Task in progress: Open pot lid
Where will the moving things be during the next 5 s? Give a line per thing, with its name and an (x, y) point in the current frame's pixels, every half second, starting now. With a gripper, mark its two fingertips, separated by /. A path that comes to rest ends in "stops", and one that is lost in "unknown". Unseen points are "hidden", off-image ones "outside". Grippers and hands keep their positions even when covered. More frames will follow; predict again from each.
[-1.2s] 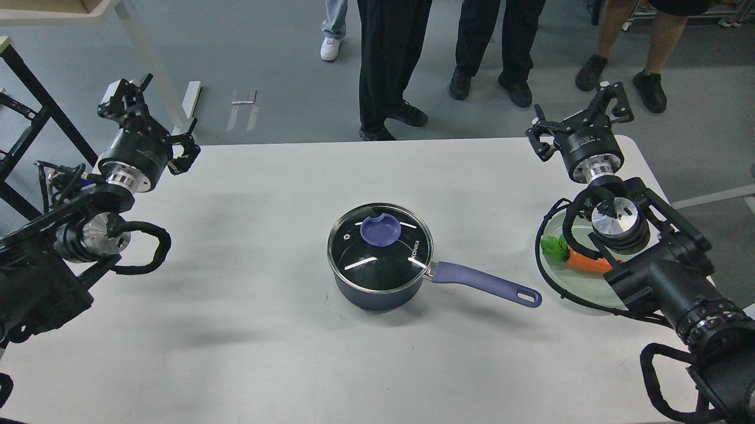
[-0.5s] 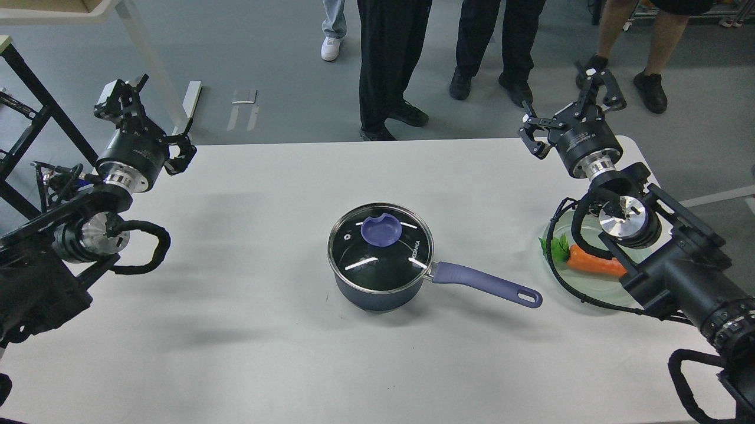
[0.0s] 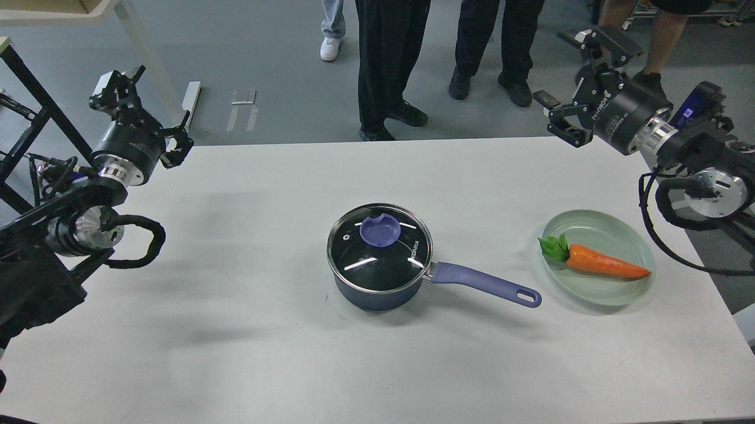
robot's left gripper: (140, 69)/(183, 110) (144, 64)/(187, 105) (143, 61)/(184, 103) (137, 59)/(179, 102) (145, 56)/(186, 100) (196, 19)/(218, 69) (385, 85)/(361, 90) (406, 240)/(387, 195) (401, 240)/(382, 198) (396, 254)/(378, 213) (397, 242)/(386, 219)
robot's right gripper: (559, 37)/(537, 94) (457, 188)/(488, 197) (464, 301)/(487, 272) (466, 307)/(482, 280) (474, 298)/(482, 284) stops

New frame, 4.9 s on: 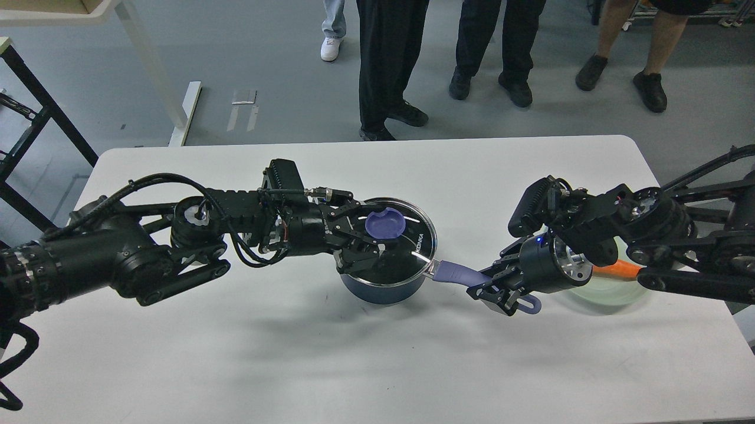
glass lid with blue knob: (385, 240) (338, 220) (274, 192) (209, 234) (199, 259) stops
robot's left gripper: (397, 244)/(385, 218) (396, 230)/(385, 208) (291, 173)/(276, 155) (208, 242)/(192, 228) (207, 257)/(181, 235) (205, 251)/(175, 227) (168, 135)/(132, 141) (100, 36)/(100, 80) (131, 32)/(146, 80) (168, 46)/(192, 93) (173, 48)/(209, 91)
robot's right gripper: (475, 296)/(482, 284) (476, 296)/(483, 284) (476, 296)/(483, 284) (475, 296)/(482, 284) (476, 298)/(483, 284) (473, 300)/(484, 281) (469, 304)/(491, 266) (425, 176)/(457, 156) (479, 58)/(500, 85) (534, 22)/(515, 74) (569, 21)/(517, 59)

